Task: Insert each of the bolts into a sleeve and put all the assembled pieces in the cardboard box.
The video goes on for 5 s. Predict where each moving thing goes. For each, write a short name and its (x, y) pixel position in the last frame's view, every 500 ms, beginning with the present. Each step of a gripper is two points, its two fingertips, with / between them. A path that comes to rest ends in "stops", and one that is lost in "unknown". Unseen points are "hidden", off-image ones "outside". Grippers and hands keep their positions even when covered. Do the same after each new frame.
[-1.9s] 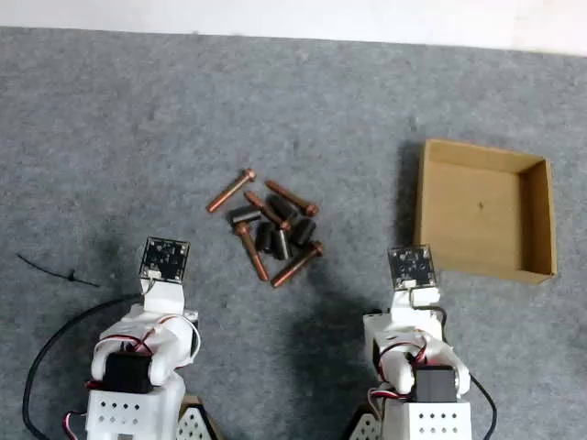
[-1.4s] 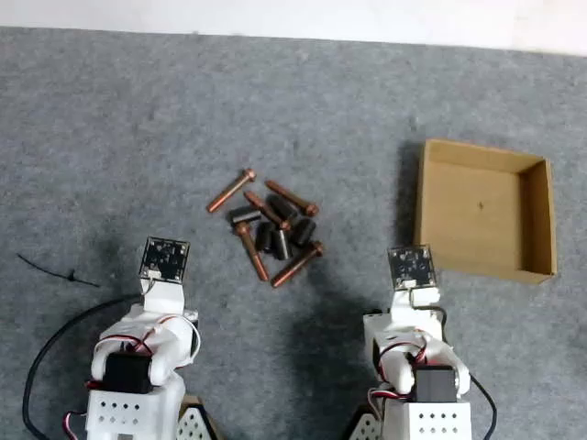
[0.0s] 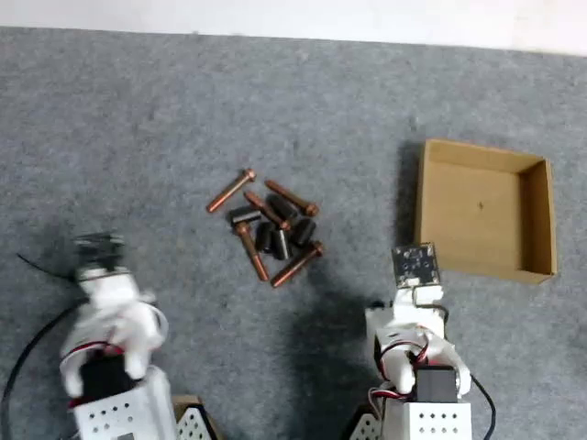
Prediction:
left gripper: (112, 295)/(127, 292) (43, 220)/(57, 215) (136, 207)/(152, 209) (144, 216)/(160, 218) (152, 225)/(168, 227) (152, 225)/(168, 227) (152, 225)/(168, 227) (152, 225)/(168, 227) (152, 225)/(168, 227) (152, 225)/(168, 227) (151, 216)/(167, 218)
right gripper: (379, 303)/(394, 302) (385, 274)/(400, 272) (385, 274)/(400, 272) (328, 257)/(346, 252) (271, 240)/(293, 232) (269, 243)/(293, 234) (271, 247)/(293, 237) (271, 247)/(292, 238) (271, 244)/(290, 236) (275, 240)/(293, 233) (288, 229)/(307, 222)

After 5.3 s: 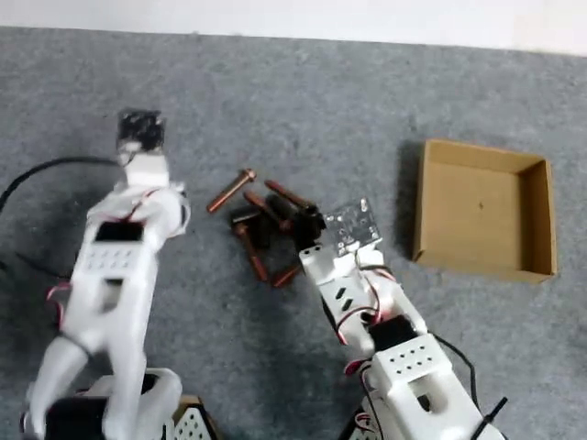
left gripper: (150, 206)/(167, 209) (216, 182)/(234, 192) (227, 177)/(247, 191) (226, 176)/(247, 192) (223, 176)/(244, 192) (222, 177)/(242, 192) (221, 178)/(241, 192) (221, 178)/(241, 192) (222, 179)/(240, 192) (224, 181)/(238, 191) (214, 181)/(225, 187)

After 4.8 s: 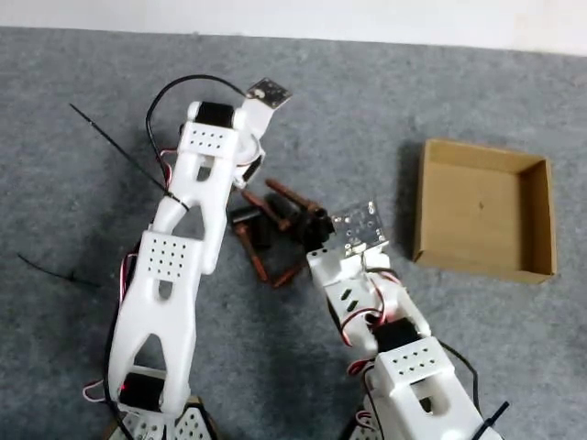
copper bolt: hidden hidden hidden hidden hidden hidden hidden hidden (175, 160) (163, 192) hidden
dark metal sleeve: (317, 221) (317, 221) (317, 221) (317, 221) (317, 221) (317, 221) (317, 221) (318, 221) (320, 219) (320, 219) (298, 234)
left gripper: (225, 182)/(236, 190) (198, 178)/(210, 183) (199, 179)/(211, 184) (194, 178)/(206, 183) (189, 178)/(201, 182) (184, 178)/(196, 181) (177, 177)/(189, 180) (165, 166)/(177, 168) (171, 151)/(183, 153) (158, 181)/(171, 183) (172, 196)/(187, 198)
right gripper: (306, 220)/(328, 215) (306, 220)/(328, 215) (306, 220)/(328, 215) (306, 220)/(328, 215) (306, 220)/(328, 215) (306, 220)/(328, 215) (306, 220)/(328, 215) (307, 219)/(329, 215) (309, 217)/(331, 214) (309, 217)/(331, 214) (286, 235)/(308, 227)

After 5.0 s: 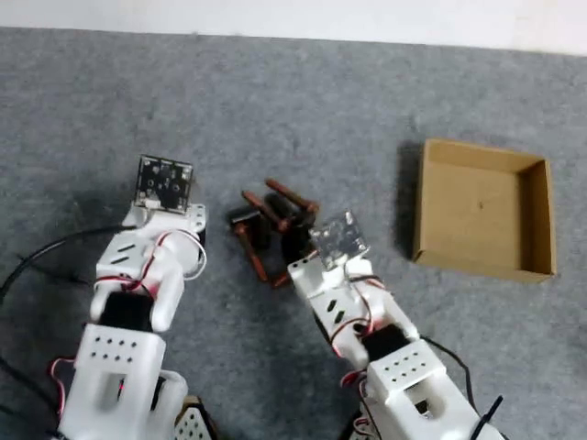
copper bolt: hidden (197, 214) (180, 226) (166, 236) (166, 236) (166, 236) (166, 236) (162, 231) (163, 184) hidden hidden
dark metal sleeve: (298, 234) (266, 232) (275, 231) (283, 231) (285, 230) (286, 230) (286, 230) (286, 230) (292, 226) (294, 224) (296, 223)
left gripper: (172, 196)/(187, 198) (182, 162)/(200, 161) (168, 187)/(187, 198) (156, 209)/(175, 232) (157, 215)/(172, 262) (159, 216)/(173, 264) (160, 223)/(176, 260) (165, 225)/(169, 237) (164, 156)/(174, 167) (158, 93)/(172, 100) (175, 125)/(190, 130)
right gripper: (286, 235)/(308, 227) (251, 236)/(272, 222) (262, 235)/(283, 221) (271, 234)/(292, 221) (273, 233)/(294, 220) (274, 233)/(295, 219) (274, 233)/(295, 219) (274, 233)/(295, 219) (279, 229)/(301, 216) (282, 227)/(304, 214) (284, 226)/(306, 213)

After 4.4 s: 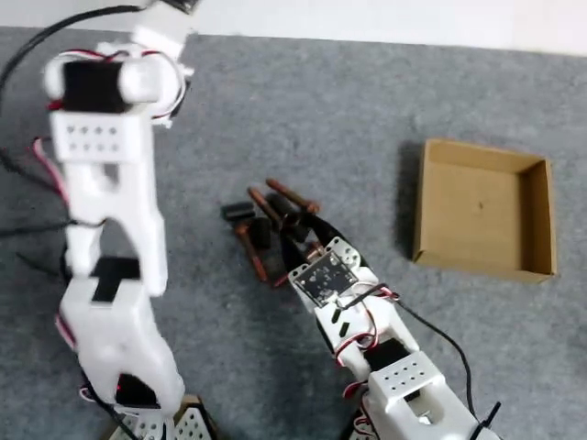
copper bolt: hidden hidden hidden (212, 181) (237, 187) (260, 200) (265, 209) (263, 214) (264, 218) (276, 224) (288, 230)
dark metal sleeve: (293, 225) (296, 223) (298, 222) (300, 221) (300, 221) (299, 221) (294, 224) (286, 230) (281, 234) (285, 232) (289, 230)
left gripper: (154, 86)/(168, 93) (171, 119)/(187, 124) (189, 152)/(205, 154) (204, 177)/(223, 177) (220, 179)/(242, 175) (238, 190)/(263, 185) (244, 197)/(269, 193) (241, 201)/(267, 198) (236, 204)/(265, 201) (216, 204)/(264, 198) (197, 204)/(263, 195)
right gripper: (282, 227)/(304, 214) (284, 226)/(306, 213) (286, 225)/(308, 212) (288, 225)/(310, 211) (288, 225)/(310, 211) (287, 225)/(309, 211) (282, 228)/(303, 214) (274, 234)/(295, 220) (269, 238)/(290, 224) (273, 235)/(294, 221) (277, 232)/(298, 219)

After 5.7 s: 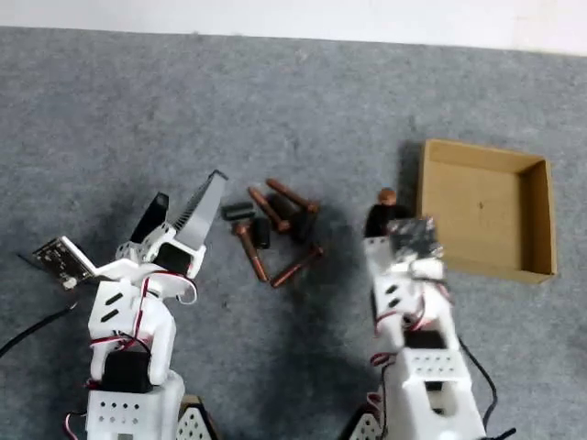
copper bolt: (386, 206) hidden hidden hidden (471, 193) stops
dark metal sleeve: (386, 212) hidden hidden hidden (471, 189) stops
right gripper: (375, 208)/(398, 207) (418, 199)/(440, 199) (460, 190)/(482, 192) (393, 214)/(415, 213) (326, 239)/(348, 234) (303, 230)/(329, 228) (298, 231)/(324, 230) (296, 228)/(323, 228) (293, 219)/(320, 220) (295, 225)/(319, 227) (304, 221)/(324, 225)

